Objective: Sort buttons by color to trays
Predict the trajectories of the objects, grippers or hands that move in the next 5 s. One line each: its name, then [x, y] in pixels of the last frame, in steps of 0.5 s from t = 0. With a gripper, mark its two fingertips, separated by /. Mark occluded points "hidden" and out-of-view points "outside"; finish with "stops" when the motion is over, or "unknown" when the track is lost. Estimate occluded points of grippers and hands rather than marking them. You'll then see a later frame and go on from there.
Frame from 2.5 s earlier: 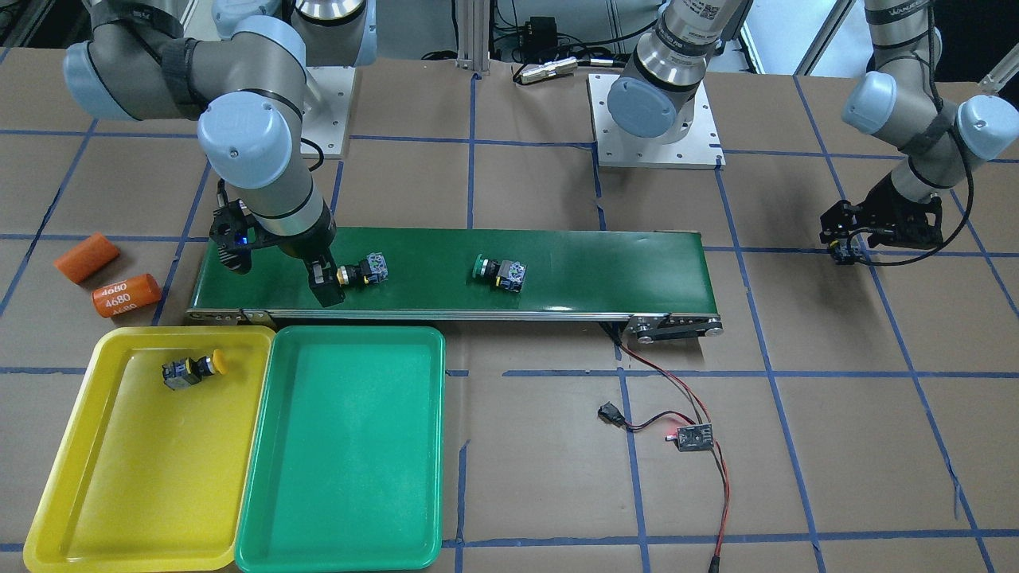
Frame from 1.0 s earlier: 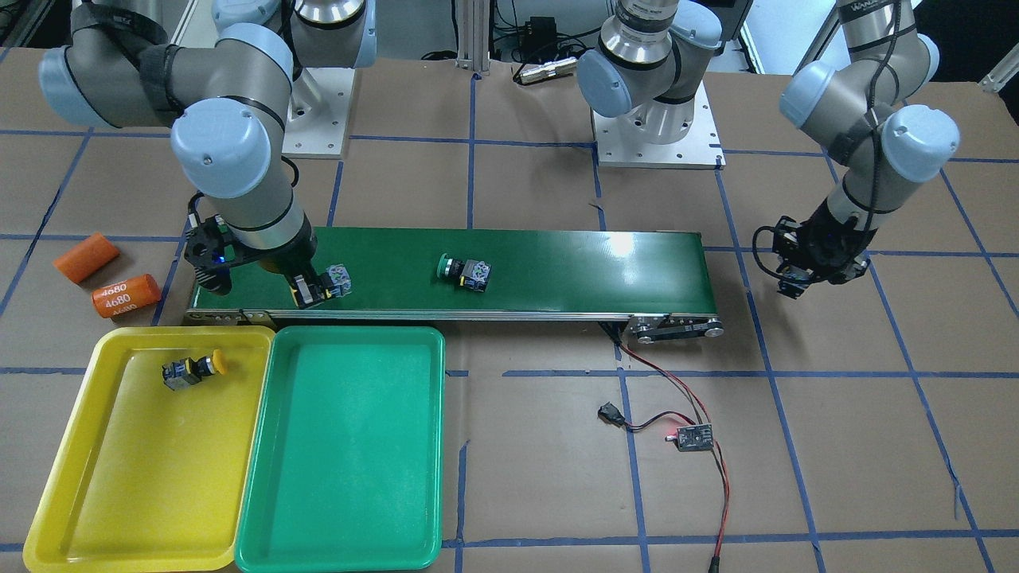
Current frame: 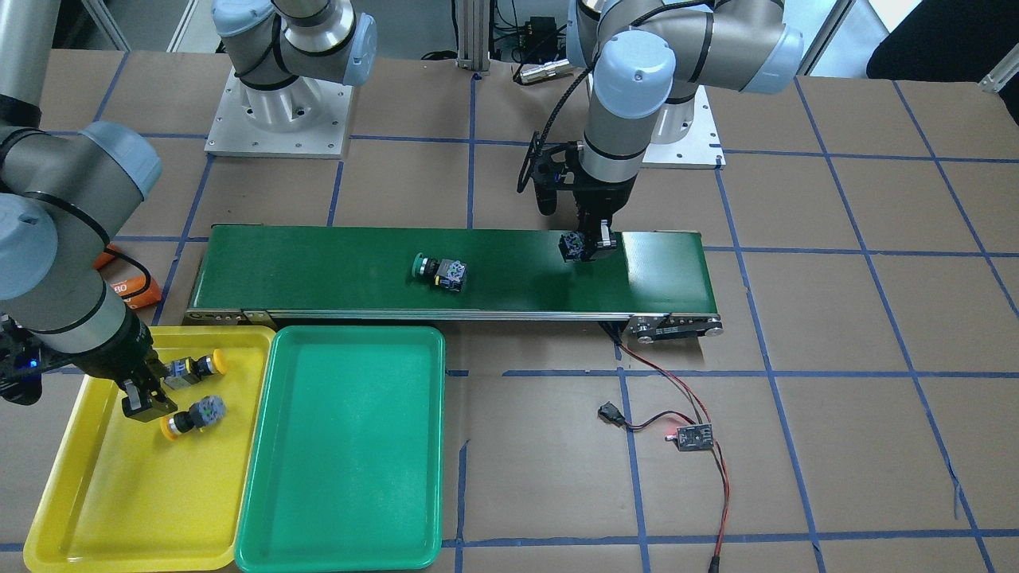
green-capped push button: [439, 271] [428, 271] [416, 271] [405, 271] [394, 271] [381, 271] [370, 272] [358, 273] [347, 274] [340, 279] [326, 351]
green-capped push button: [586, 245] [574, 251] [563, 257] [551, 261] [539, 261] [528, 261] [516, 261] [505, 261] [494, 261] [485, 261] [473, 260]
robot's left gripper: [589, 257]/[584, 235] [575, 260]/[572, 237] [577, 267]/[569, 221] [596, 246]/[581, 197] [664, 218]/[611, 177] [705, 201]/[632, 177] [713, 188]/[637, 179] [715, 186]/[640, 181] [717, 191]/[641, 185] stops
robot's right gripper: [168, 404]/[163, 377] [176, 379]/[166, 323] [219, 267]/[209, 215] [252, 246]/[242, 198] [285, 269]/[281, 222] [321, 283]/[317, 235] [342, 290]/[336, 242] [346, 293]/[339, 244] [351, 297]/[343, 250] [347, 289]/[342, 268] [325, 344]/[318, 322]

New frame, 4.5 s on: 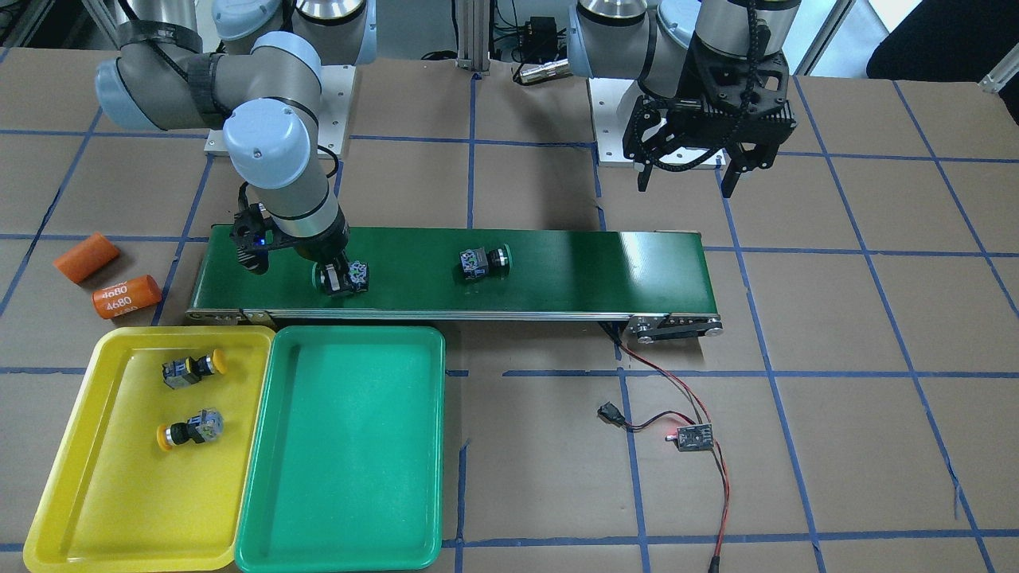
green-capped push button: [341, 277] [326, 348] [318, 406] [328, 422] stops
green-capped push button: [486, 261] [474, 260] [462, 259] [449, 259] [438, 259] [426, 259] [416, 259] [406, 261] [395, 265] [385, 270] [367, 299]
robot's right gripper: [347, 289]/[343, 268] [326, 341]/[319, 319] [318, 417]/[307, 381] [305, 375]/[290, 318] [306, 296]/[299, 239] [332, 280]/[325, 229] [363, 284]/[354, 234] [368, 286]/[361, 237] [371, 287]/[364, 239] [374, 285]/[368, 256] [357, 305]/[351, 284]

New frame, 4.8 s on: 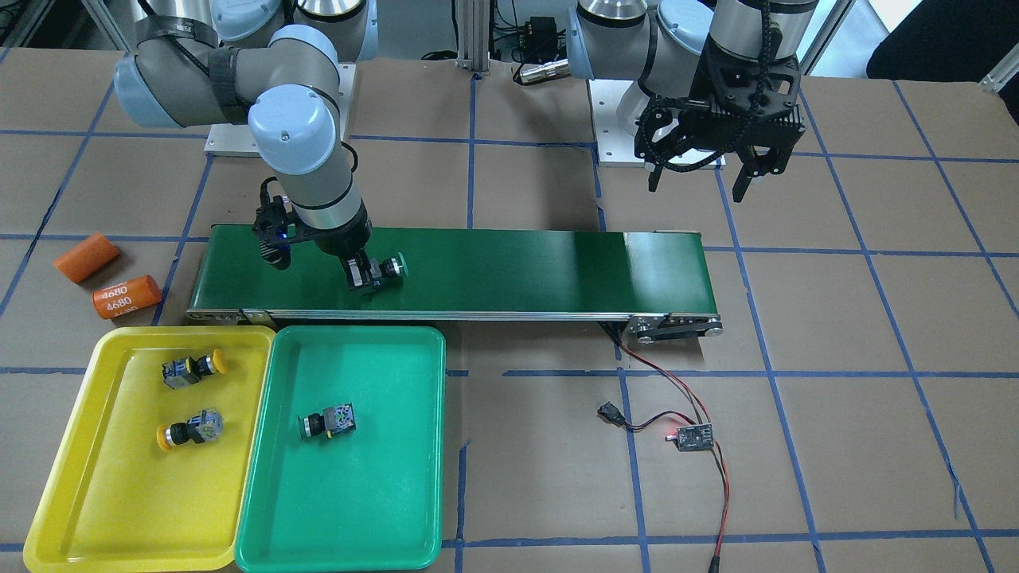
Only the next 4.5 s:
green-capped push button: [379, 272] [353, 331] [353, 357] [357, 375] stops
robot's right gripper: [369, 288]/[364, 267] [340, 346]/[334, 323] [336, 402]/[328, 373] [323, 391]/[305, 338] [289, 267]/[244, 227] [267, 167]/[194, 151] [297, 157]/[226, 152] [281, 156]/[208, 148] [279, 168]/[205, 160] [280, 169]/[207, 161]

